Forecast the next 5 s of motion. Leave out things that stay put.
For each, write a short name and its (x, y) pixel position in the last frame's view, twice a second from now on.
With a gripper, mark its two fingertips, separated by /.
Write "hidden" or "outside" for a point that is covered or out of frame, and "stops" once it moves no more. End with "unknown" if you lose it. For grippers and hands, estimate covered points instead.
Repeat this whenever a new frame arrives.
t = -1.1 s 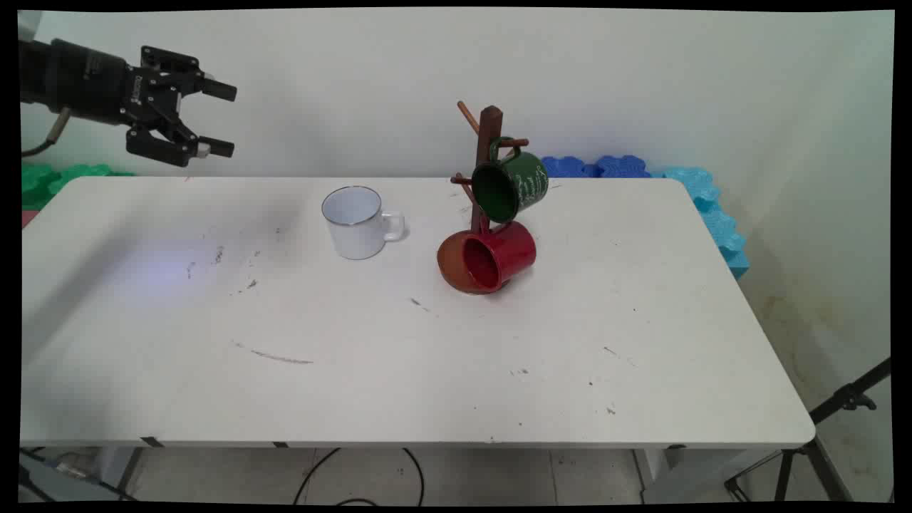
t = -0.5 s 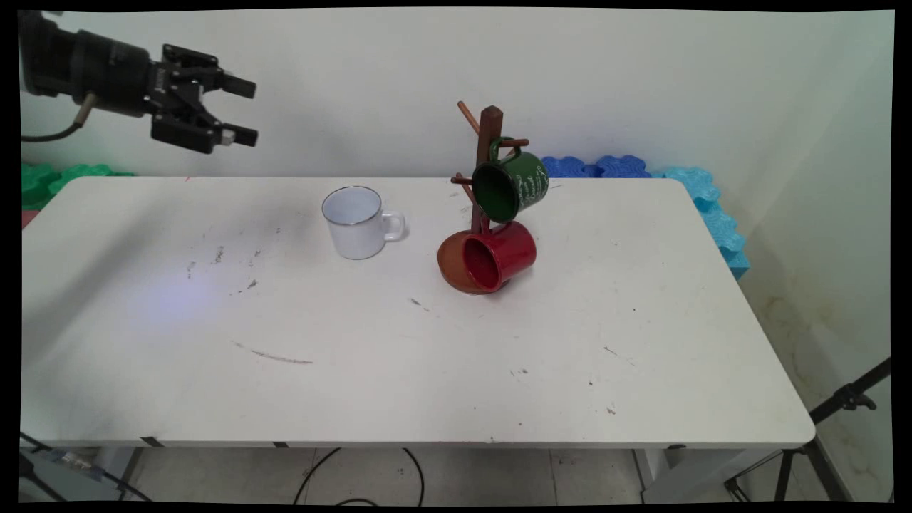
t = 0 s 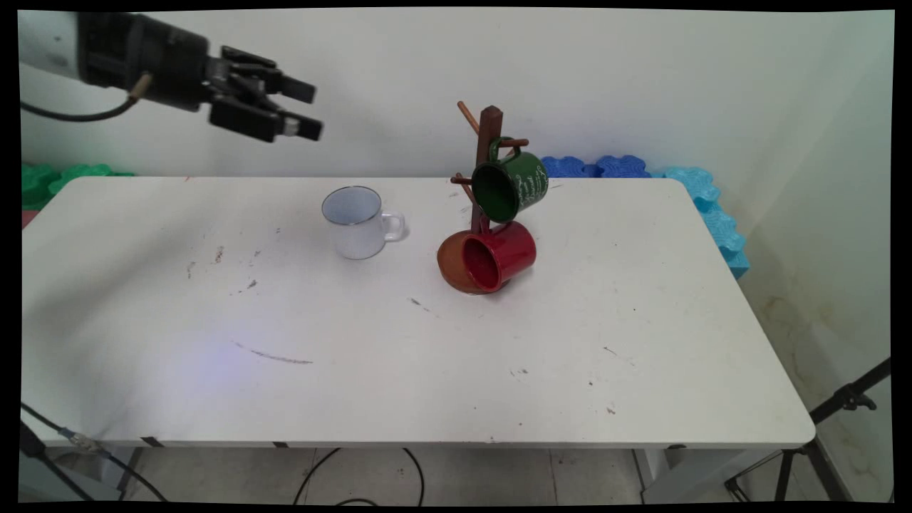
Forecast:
green mug with white lettering: (510, 184) (510, 184) (510, 184) (510, 184) (511, 183) (519, 181) (533, 176) (538, 174) (543, 172) (532, 176) (501, 185)
black robot gripper: (314, 94)/(321, 131) (402, 113)/(423, 141) (474, 148)/(505, 171) (518, 179)/(549, 202) (539, 186)/(574, 204) (539, 179)/(577, 194) (543, 178)/(574, 191) (549, 179)/(572, 190) (555, 180)/(571, 189) (542, 188)/(553, 195) (508, 202)/(516, 210)

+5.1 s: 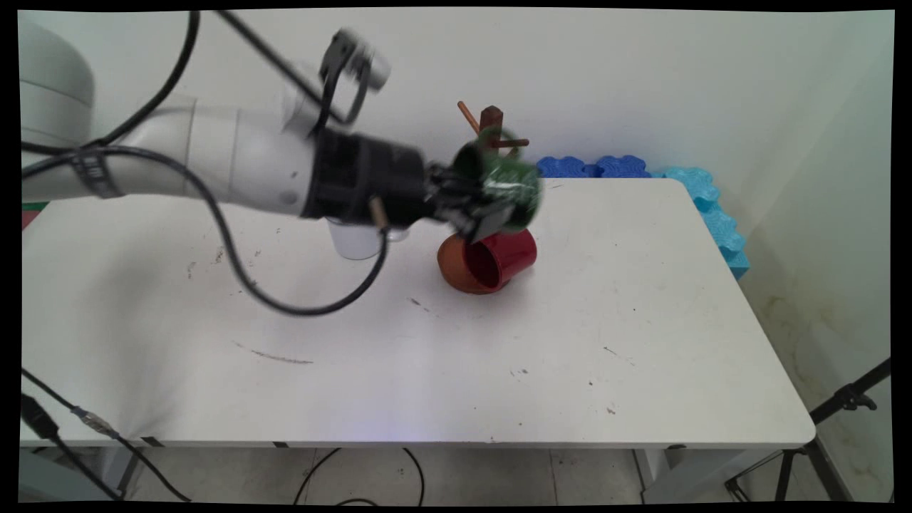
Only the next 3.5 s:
green mug with white lettering: (497, 187) (410, 212) (333, 217) (287, 198) (280, 199) (300, 218) (315, 238) (330, 258)
black robot gripper: (503, 204)/(512, 212) (408, 232)/(415, 243) (323, 241)/(328, 252) (279, 223)/(282, 233) (276, 220)/(280, 231) (292, 234)/(295, 244) (307, 253)/(310, 263) (323, 272)/(325, 284)

